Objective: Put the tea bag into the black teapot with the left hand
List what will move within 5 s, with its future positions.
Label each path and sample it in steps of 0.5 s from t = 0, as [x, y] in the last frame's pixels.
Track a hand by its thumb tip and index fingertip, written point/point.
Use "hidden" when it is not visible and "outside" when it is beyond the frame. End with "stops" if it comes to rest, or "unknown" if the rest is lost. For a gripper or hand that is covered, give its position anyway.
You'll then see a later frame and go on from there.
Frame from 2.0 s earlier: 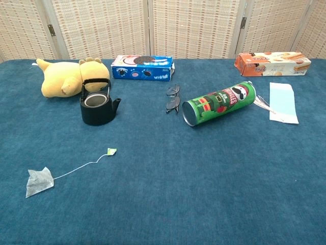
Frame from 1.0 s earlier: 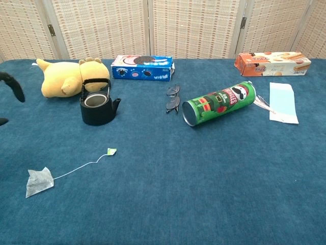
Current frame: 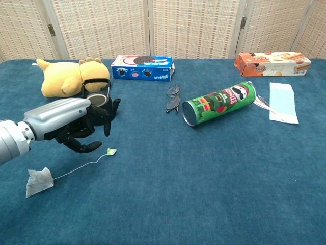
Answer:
white tea bag with string and tag: [40, 182] [40, 182] [40, 182] [40, 182] [40, 182] [40, 182] [40, 182] [41, 180] [63, 159] [114, 111] [104, 99]
left robot hand: [101, 143]/[107, 135] [113, 154]/[121, 144] [115, 156]/[123, 146] [113, 156]/[120, 146] [110, 155]/[114, 148] [107, 153]/[109, 150] [105, 148]/[105, 146] [100, 128]/[100, 124] [93, 88]/[92, 84] [94, 52]/[93, 49] [94, 27]/[93, 23]

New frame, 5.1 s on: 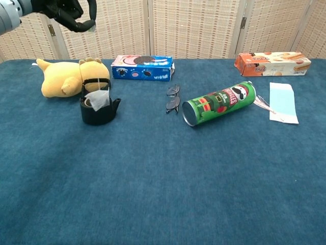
white tea bag with string and tag: [99, 99] [104, 94] [107, 95] [97, 91] [95, 98] [96, 100] stops
left robot hand: [94, 22]/[93, 19] [93, 21]/[92, 18] [86, 25]/[86, 22] [82, 24]/[81, 21] [79, 54]/[78, 51] [74, 98]/[73, 95] [71, 125]/[82, 107] [69, 133]/[89, 103] [71, 126]/[90, 98] [75, 113]/[93, 91] [78, 120]/[94, 100]

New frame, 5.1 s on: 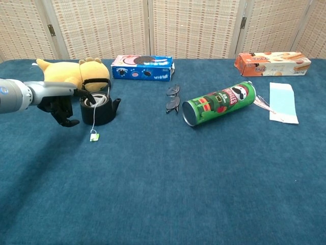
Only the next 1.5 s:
left robot hand: [79, 122]/[95, 103] [76, 113]/[92, 91] [48, 69]/[68, 36] outside

